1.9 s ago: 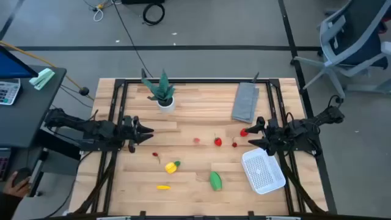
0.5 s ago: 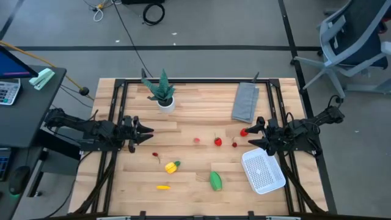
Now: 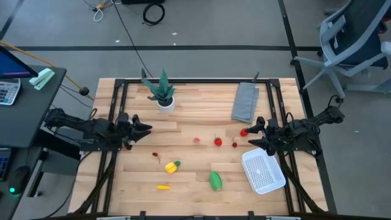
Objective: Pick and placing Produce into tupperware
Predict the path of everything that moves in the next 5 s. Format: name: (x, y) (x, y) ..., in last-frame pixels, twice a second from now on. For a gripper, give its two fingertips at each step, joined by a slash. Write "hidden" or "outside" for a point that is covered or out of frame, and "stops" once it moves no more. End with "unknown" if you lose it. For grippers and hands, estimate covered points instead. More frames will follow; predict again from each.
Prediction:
robot's left gripper: (152, 127)/(150, 132) (149, 121)/(147, 124) (140, 111)/(138, 114) stops
robot's right gripper: (248, 141)/(244, 131) (248, 141)/(244, 131) (249, 130)/(246, 122) (251, 118)/(248, 116) (253, 112)/(252, 109) (249, 125)/(258, 124) (249, 126)/(259, 127) (247, 126)/(256, 127) (244, 129)/(253, 129) (242, 130)/(250, 129) (248, 136)/(255, 133)

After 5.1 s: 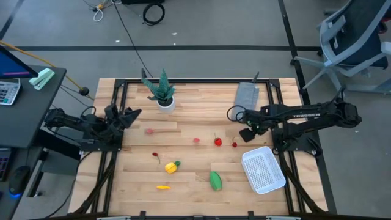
red strawberry: hidden (246, 134) (246, 134) (246, 134) hidden hidden hidden (263, 161) hidden hidden hidden
robot's right gripper: (247, 138)/(255, 134) (249, 142)/(256, 137) (247, 142)/(254, 138) (247, 142)/(253, 138) (248, 140)/(252, 138) (247, 134)/(247, 134) (238, 137)/(238, 137) (267, 172)/(267, 172) (262, 178)/(262, 178) (261, 176)/(263, 175) (254, 179)/(259, 178)

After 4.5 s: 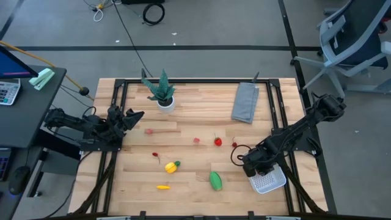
dark red cherry: (235, 144) (235, 144) (235, 144) (235, 144) (235, 144) (235, 144) (235, 144) (235, 144) (231, 144) (254, 147) (255, 159)
robot's right gripper: (261, 176)/(263, 175) (254, 179)/(259, 178) (238, 140)/(243, 139) (232, 139)/(238, 138) (230, 142)/(236, 139) (230, 141)/(236, 139) (229, 141)/(235, 139) (232, 142)/(234, 141) (227, 141)/(227, 141) (252, 144)/(252, 144) (257, 169)/(257, 169)

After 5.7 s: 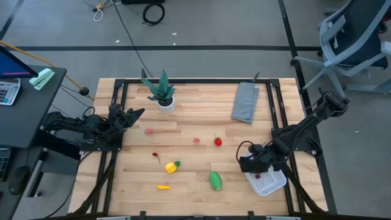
dark red cherry: (258, 176) (256, 185) (255, 185) (255, 185) (255, 185) (255, 185) (255, 185) (255, 185) (255, 185) (255, 185) hidden
red strawberry: (218, 142) (218, 142) (218, 142) hidden hidden hidden hidden (219, 141) (233, 148) (251, 157) hidden
robot's right gripper: (249, 173)/(253, 173) (232, 140)/(235, 139) (222, 133)/(226, 130) (215, 138)/(219, 134) (213, 138)/(217, 134) (213, 137)/(217, 132) (212, 136)/(216, 132) (214, 135)/(215, 135) (212, 133)/(212, 133) (248, 150)/(248, 150) (251, 167)/(251, 167)

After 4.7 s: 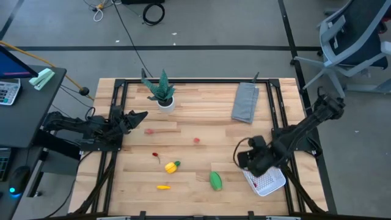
robot's left gripper: (148, 113)/(147, 114) (148, 113)/(147, 114) (148, 113)/(147, 114) (147, 112)/(147, 114) (131, 114)/(133, 118) (137, 131)/(141, 133) (144, 130)/(152, 132) (146, 130)/(155, 132) stops
robot's right gripper: (250, 159)/(250, 159) (249, 170)/(250, 170) (247, 170)/(251, 169) (240, 129)/(243, 129) (237, 114)/(240, 114) (234, 113)/(237, 112) (233, 117)/(236, 117) stops

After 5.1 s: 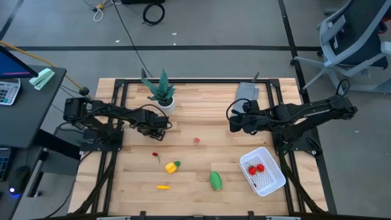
pink raspberry: hidden hidden (211, 126) (251, 166) (252, 156) hidden (242, 170) stops
robot's left gripper: (148, 131)/(152, 133) (180, 126)/(180, 127) (214, 130)/(214, 132) (253, 165)/(253, 167) (251, 156)/(252, 158) (247, 161)/(248, 167) (229, 151)/(230, 157) (187, 129)/(189, 134) (193, 139)/(195, 143) (197, 138)/(199, 145) (196, 139)/(198, 145)
robot's right gripper: (233, 118)/(236, 118) (233, 117)/(236, 116) (249, 94)/(253, 94) (252, 92)/(257, 92) (253, 91)/(258, 91) (253, 91)/(258, 91) (253, 92)/(258, 91) (251, 99)/(255, 97) stops

